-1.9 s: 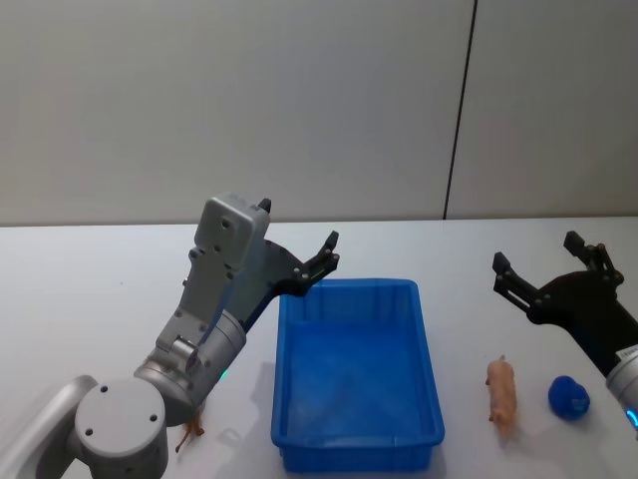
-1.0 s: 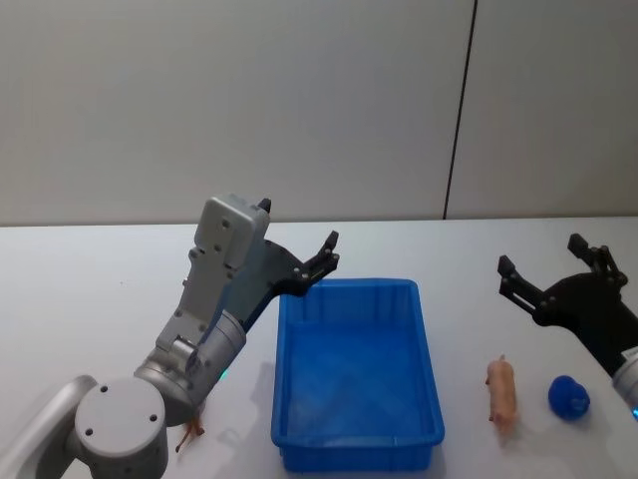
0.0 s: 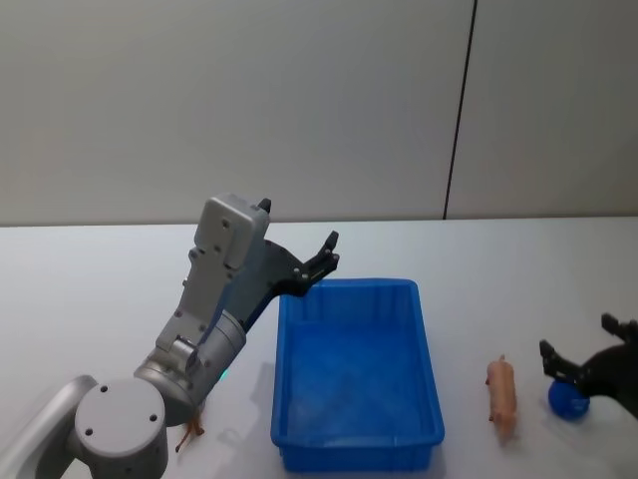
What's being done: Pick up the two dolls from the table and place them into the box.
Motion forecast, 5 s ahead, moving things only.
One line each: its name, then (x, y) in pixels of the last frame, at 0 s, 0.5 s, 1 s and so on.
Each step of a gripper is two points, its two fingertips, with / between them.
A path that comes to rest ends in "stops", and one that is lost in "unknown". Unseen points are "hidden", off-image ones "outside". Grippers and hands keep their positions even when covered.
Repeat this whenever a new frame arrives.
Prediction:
blue rubber duck: (568, 397) (568, 397) (568, 397) (571, 387) (562, 357) (516, 332) (444, 342) (391, 366) (355, 394) (318, 422) (311, 427)
robot's right gripper: (544, 352)/(602, 326) (542, 394)/(595, 367) (541, 413)/(587, 390) (553, 398)/(580, 385) (547, 365)/(569, 355) (503, 338)/(520, 327) (425, 344)/(435, 335) (369, 368)/(392, 343) (369, 362)/(413, 321) (422, 361)/(471, 325) (467, 374)/(519, 342)

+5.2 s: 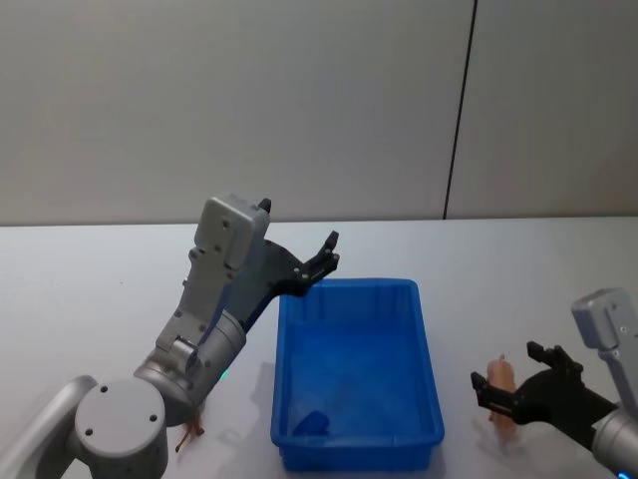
pink toy pig: (502, 396) (502, 396) (502, 394) (498, 381) (485, 348) (446, 333) (383, 371) (356, 372) stops
robot's left gripper: (268, 202)/(331, 234) (268, 202)/(331, 234) (268, 202)/(331, 234) (268, 202)/(331, 234) (268, 202)/(331, 234) (268, 202)/(331, 234) (268, 202)/(331, 234) (268, 202)/(331, 234) (268, 202)/(331, 234) (268, 202)/(331, 234) (244, 227)/(309, 255)
robot's right gripper: (476, 382)/(528, 352) (483, 409)/(534, 380) (488, 419)/(526, 398) (496, 410)/(513, 400) (492, 372)/(509, 361) (454, 332)/(471, 319) (384, 344)/(406, 322) (361, 359)/(402, 319) (403, 359)/(449, 318) (448, 351)/(496, 314) (464, 348)/(511, 311)

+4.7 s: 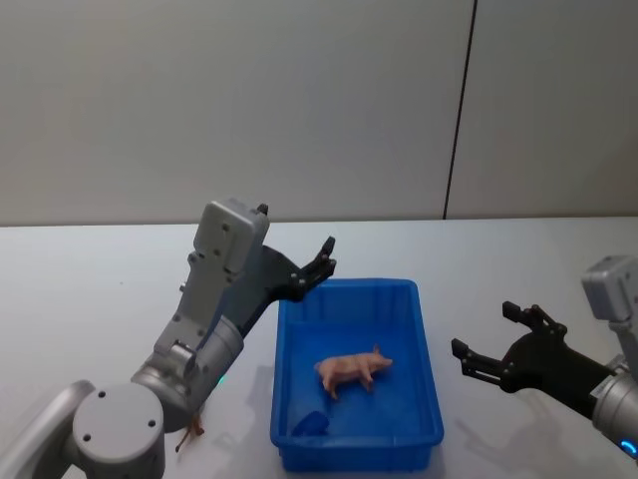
brown toy lion: (189, 388) hidden hidden (189, 388) (189, 388) (189, 388) (187, 382) (188, 369) (223, 327) (285, 302) (329, 308)
robot's left gripper: (265, 207)/(328, 239) (225, 251)/(293, 275) (185, 320)/(256, 332) (162, 359)/(232, 367) (153, 378)/(218, 387) (151, 386)/(213, 397) (162, 383)/(203, 393) (175, 376)/(196, 382) (207, 324)/(228, 333) (278, 288)/(297, 301) (324, 275)/(359, 304)
robot's right gripper: (457, 349)/(504, 313) (466, 347)/(514, 311) stops

